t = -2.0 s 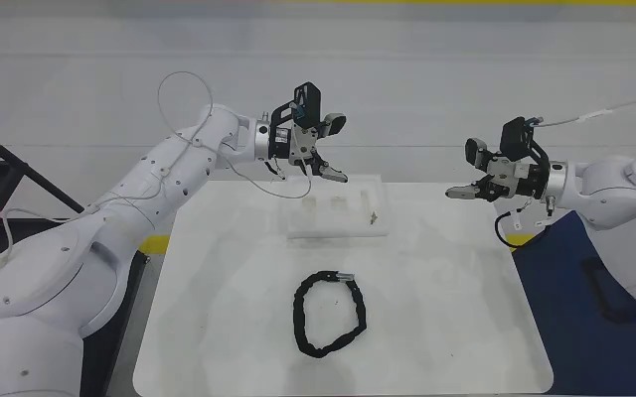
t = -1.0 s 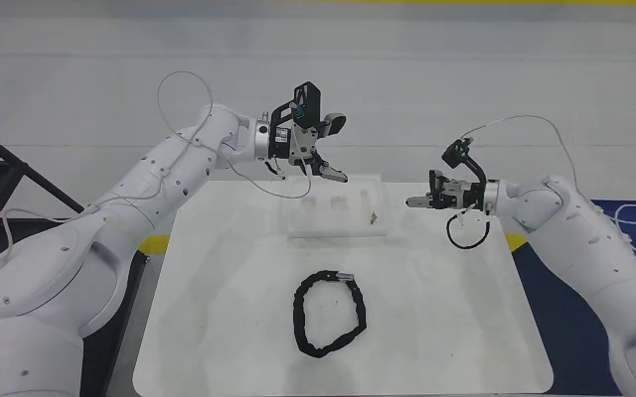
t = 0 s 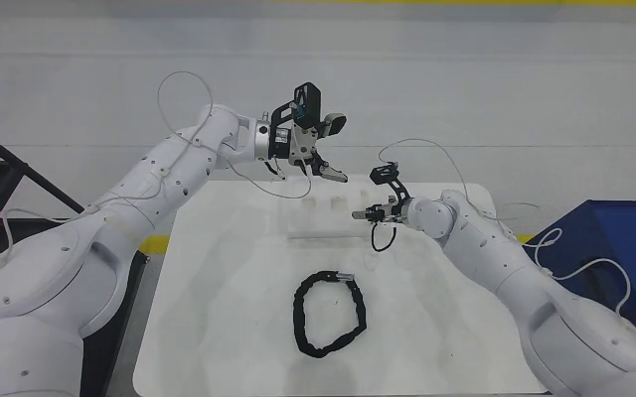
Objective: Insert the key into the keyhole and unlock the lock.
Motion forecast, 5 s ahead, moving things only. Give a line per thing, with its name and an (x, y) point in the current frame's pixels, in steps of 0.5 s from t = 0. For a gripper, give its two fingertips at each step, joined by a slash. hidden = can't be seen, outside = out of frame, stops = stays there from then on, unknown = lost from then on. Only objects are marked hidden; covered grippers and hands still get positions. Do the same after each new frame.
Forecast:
right gripper: (353, 214)/(391, 198) (351, 218)/(389, 199) (350, 222)/(387, 201) (356, 220)/(387, 203) (362, 218)/(387, 204) (364, 217)/(384, 206) (369, 217)/(378, 210) (372, 217)/(375, 213) (372, 214)/(374, 210) stops

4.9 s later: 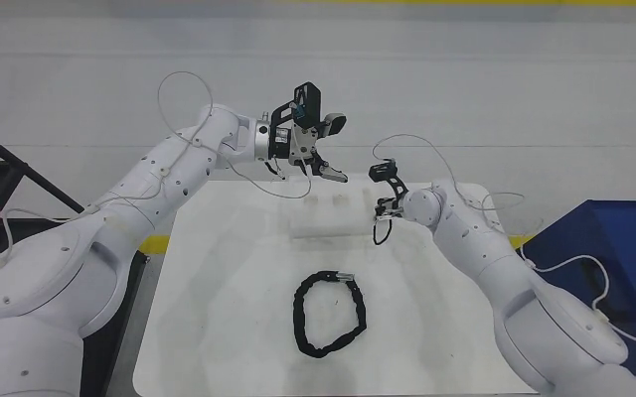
small metal key: (376, 217) (379, 227) (391, 229) (404, 230) (411, 231) stops
left gripper: (347, 180)/(344, 118) (347, 180)/(344, 118) (347, 180)/(344, 118) (347, 180)/(344, 118) (343, 193)/(340, 134) (333, 227)/(331, 173) (322, 270)/(332, 219) (319, 285)/(335, 235) (324, 292)/(338, 242) (332, 294)/(344, 245) (335, 293)/(346, 253)
right gripper: (376, 212)/(378, 208) (379, 220)/(381, 216) (394, 225)/(396, 221) (408, 229)/(410, 225) (417, 231)/(419, 227) stops

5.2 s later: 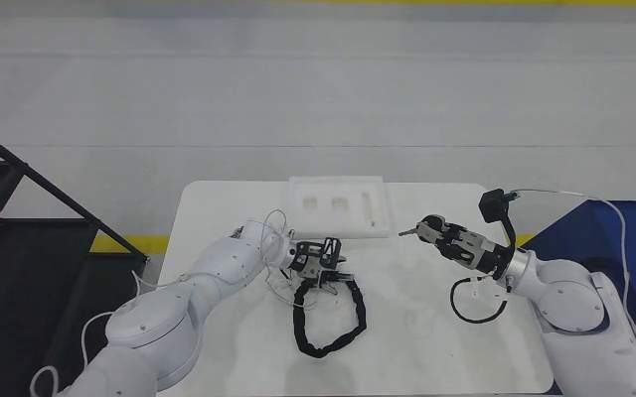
small metal key: (411, 231) (411, 231) (411, 231) (422, 235) (433, 239) (434, 243) (432, 252) (421, 262) (423, 257) stops
black chain lock: (329, 313) (330, 312) (338, 310) (354, 291) (370, 272) (373, 274) (374, 273) (380, 266) stops
left gripper: (336, 293)/(346, 259) (345, 285)/(351, 267) (373, 275)/(374, 270) (382, 265)/(383, 258) (392, 255)/(391, 247) (393, 254)/(392, 245) (392, 252)/(391, 243) (399, 256)/(399, 248) (405, 259)/(405, 250) stops
right gripper: (417, 231)/(419, 227) (417, 231)/(419, 227) (417, 231)/(419, 227) (429, 235)/(431, 231) (440, 240)/(443, 235) (440, 244)/(443, 239) (438, 253)/(441, 248) (427, 263)/(430, 258) (428, 258)/(431, 253) stops

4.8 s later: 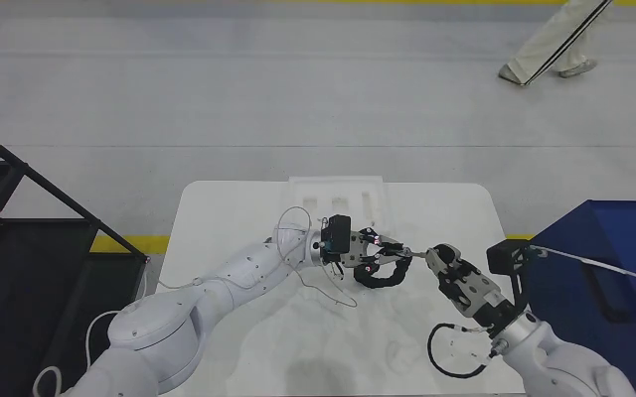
small metal key: (422, 255) (423, 254) (423, 254) (422, 254) (420, 255) (418, 256) (415, 255) (411, 255) (411, 255) (429, 254) (410, 262)
black chain lock: (383, 266) (383, 267) (383, 267) (383, 267) (383, 267) (383, 268) (384, 268) (385, 269) (385, 272) (376, 265) (346, 260)
left gripper: (405, 257)/(405, 248) (407, 258)/(407, 249) (408, 258)/(408, 249) (408, 257)/(408, 248) (409, 258)/(409, 249) (409, 259)/(409, 250) (410, 260)/(410, 251) (409, 261)/(409, 252) (408, 262)/(408, 253) (396, 249)/(396, 241) (366, 243)/(366, 235)
right gripper: (426, 257)/(429, 252) (427, 255)/(430, 250) (427, 256)/(430, 251) (426, 256)/(429, 251) (424, 257)/(427, 252) (421, 257)/(424, 252) (419, 256)/(422, 251) (415, 256)/(418, 251) (415, 256)/(418, 251) (427, 251)/(429, 246) (407, 258)/(409, 253)

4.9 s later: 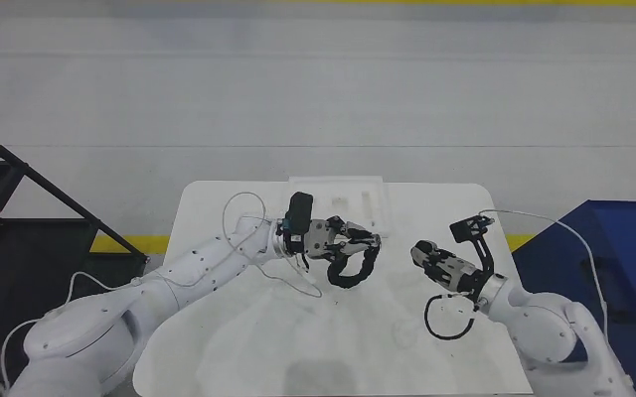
small metal key: (415, 260) (387, 268) (383, 266) (381, 270) (379, 274) (378, 278) (378, 277) (381, 275) (386, 257) (383, 230) (376, 218)
black chain lock: (354, 260) (314, 258) (288, 257) stops
left gripper: (376, 244)/(376, 236) (330, 236)/(329, 228) (301, 232)/(300, 224) stops
right gripper: (412, 256)/(414, 251) (384, 265)/(386, 261) (380, 263)/(382, 259) (381, 269)/(383, 265) (382, 276)/(384, 272) (383, 281)/(385, 277) (384, 280)/(386, 276) (386, 276)/(388, 272) (387, 253)/(389, 250) (385, 226)/(387, 223) (380, 212)/(382, 208)

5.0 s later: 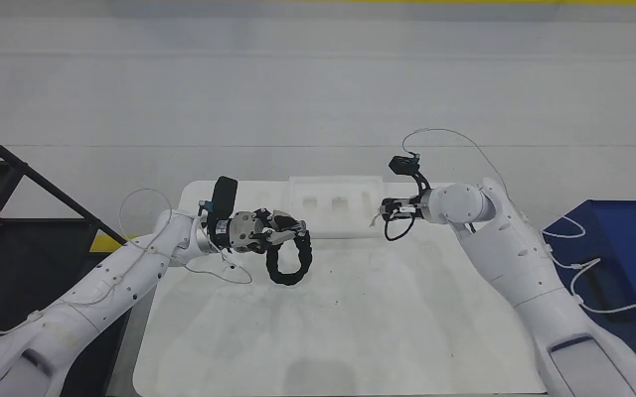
right gripper: (380, 212)/(382, 208) (379, 213)/(381, 209) (378, 213)/(380, 209) (377, 213)/(379, 209) (377, 212)/(379, 208) (377, 213)/(379, 209) (378, 215)/(380, 211) (378, 216)/(380, 212) (378, 216)/(380, 212) (376, 219)/(379, 213) (370, 224)/(385, 209)

